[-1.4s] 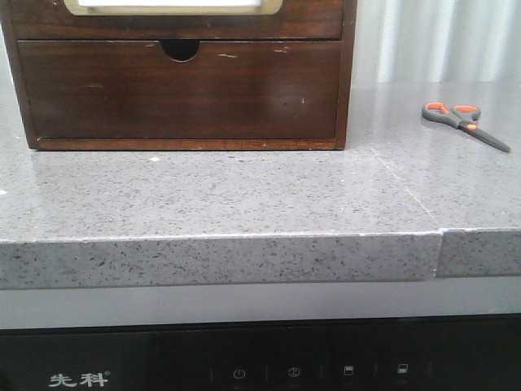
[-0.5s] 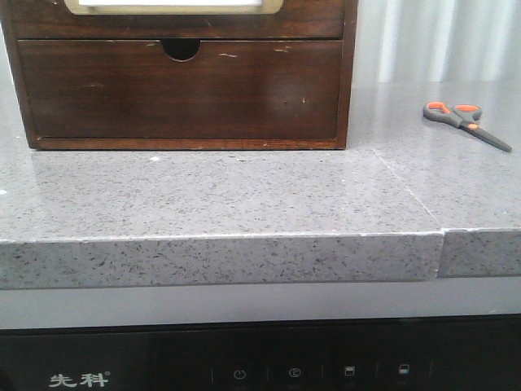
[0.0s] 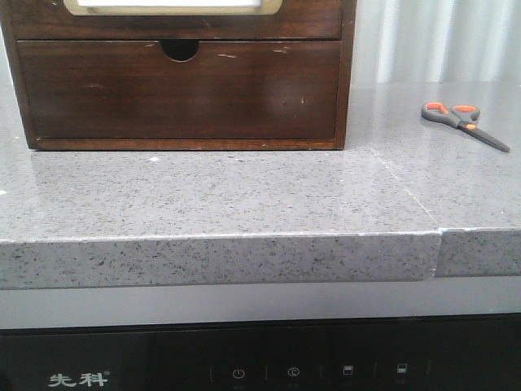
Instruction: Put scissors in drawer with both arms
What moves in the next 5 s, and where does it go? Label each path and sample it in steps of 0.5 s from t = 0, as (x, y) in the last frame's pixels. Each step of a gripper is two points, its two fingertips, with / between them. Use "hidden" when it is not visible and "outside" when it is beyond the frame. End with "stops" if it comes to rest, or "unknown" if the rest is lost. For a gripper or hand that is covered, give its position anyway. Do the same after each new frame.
wooden drawer with white handle: (177, 18) (177, 18) (177, 18) (177, 18) (177, 18) (177, 18) (177, 18) (177, 18) (179, 17) (182, 21) (185, 26)
left gripper: outside outside outside outside outside outside (101, 42)/(96, 10) (117, 22)/(112, 0) (105, 16)/(102, 0) outside outside

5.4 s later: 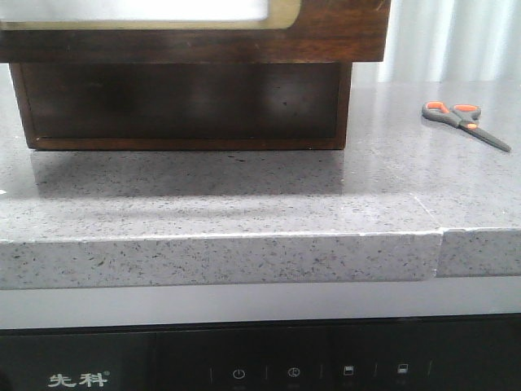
right gripper: outside outside outside outside outside (470, 122)/(512, 121) (474, 128)/(503, 128) (479, 134)/(493, 136) (479, 124)/(493, 126) outside outside

